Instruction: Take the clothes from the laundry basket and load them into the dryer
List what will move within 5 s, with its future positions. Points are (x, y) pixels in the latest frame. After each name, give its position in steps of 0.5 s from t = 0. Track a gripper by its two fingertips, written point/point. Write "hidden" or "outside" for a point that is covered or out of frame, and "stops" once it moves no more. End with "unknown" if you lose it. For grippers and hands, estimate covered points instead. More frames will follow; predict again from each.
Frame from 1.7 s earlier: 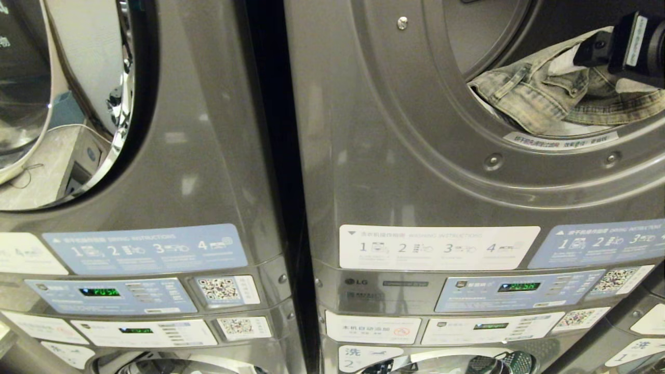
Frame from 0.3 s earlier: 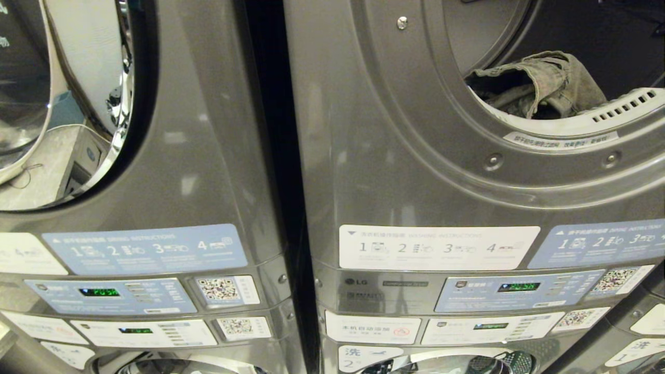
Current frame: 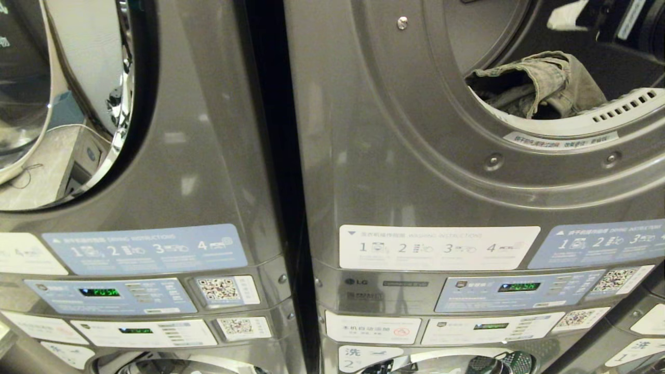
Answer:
olive-grey denim garment: (535, 88) (535, 88) (535, 88) (535, 88) (529, 86) (519, 82) (503, 77) (483, 71) (462, 66) (435, 64) (409, 63)
round glass dryer door: hidden hidden hidden hidden hidden hidden hidden hidden (654, 64) (637, 63) (620, 61)
right gripper: (548, 26)/(552, 16) (584, 272)/(589, 262) outside outside outside outside outside outside outside outside outside

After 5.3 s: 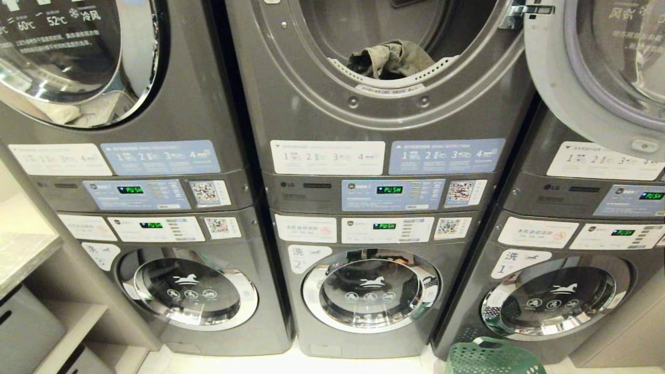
olive-grey denim garment: (391, 61) (352, 61) (315, 61) (304, 61) stops
round glass dryer door: (609, 60) (580, 62) (555, 62) (547, 62) stops

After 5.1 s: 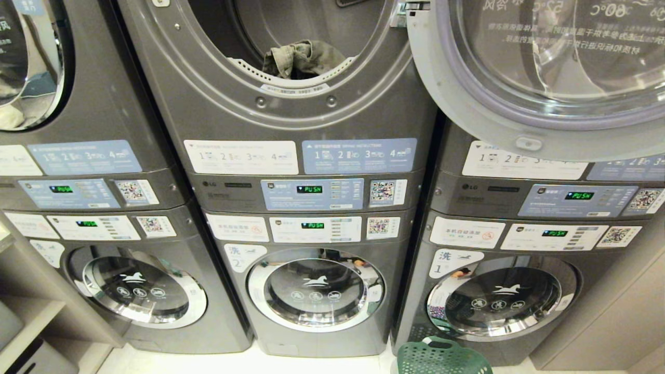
round glass dryer door: (547, 62) (547, 62) (547, 62) (547, 64) (546, 67) (545, 72) (545, 80) (543, 87) (494, 87) (420, 85) (347, 82)

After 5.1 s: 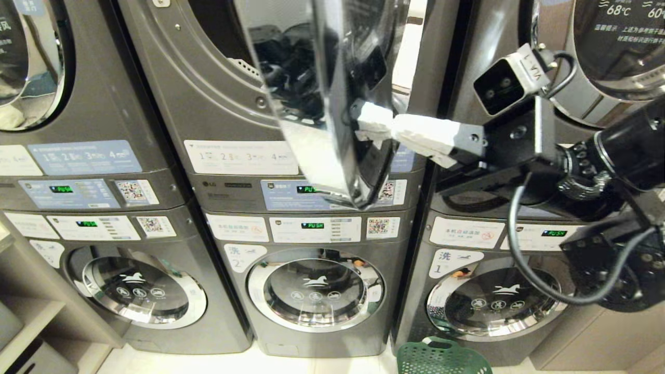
olive-grey denim garment: hidden (303, 61) (303, 61) (303, 61) (303, 61) (303, 61) (303, 61) (303, 61) (303, 61) (294, 65) (282, 70)
round glass dryer door: (327, 81) (251, 68) (231, 61) (225, 58) (226, 57) (227, 57) (228, 57) (228, 57) (228, 57) (219, 71) (208, 87)
right gripper: (359, 125)/(364, 108) (306, 139)/(308, 131) (373, 124)/(376, 117) (485, 137)/(488, 131) (542, 213)/(546, 207) (584, 305)/(589, 297) outside outside outside outside outside

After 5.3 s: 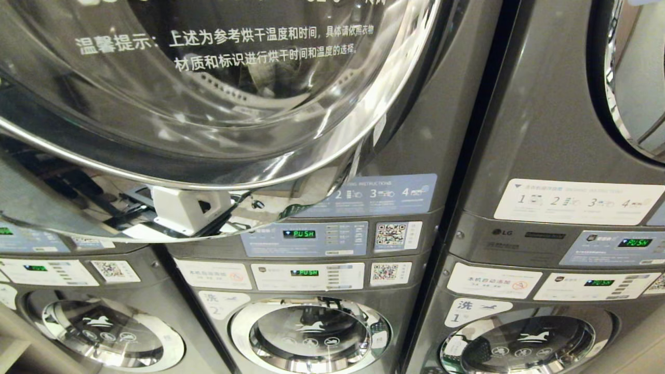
round glass dryer door: (203, 96) (203, 96) (204, 95) (205, 91) (210, 82) (225, 64) (238, 58) (245, 56) (252, 55) (255, 54) (259, 52)

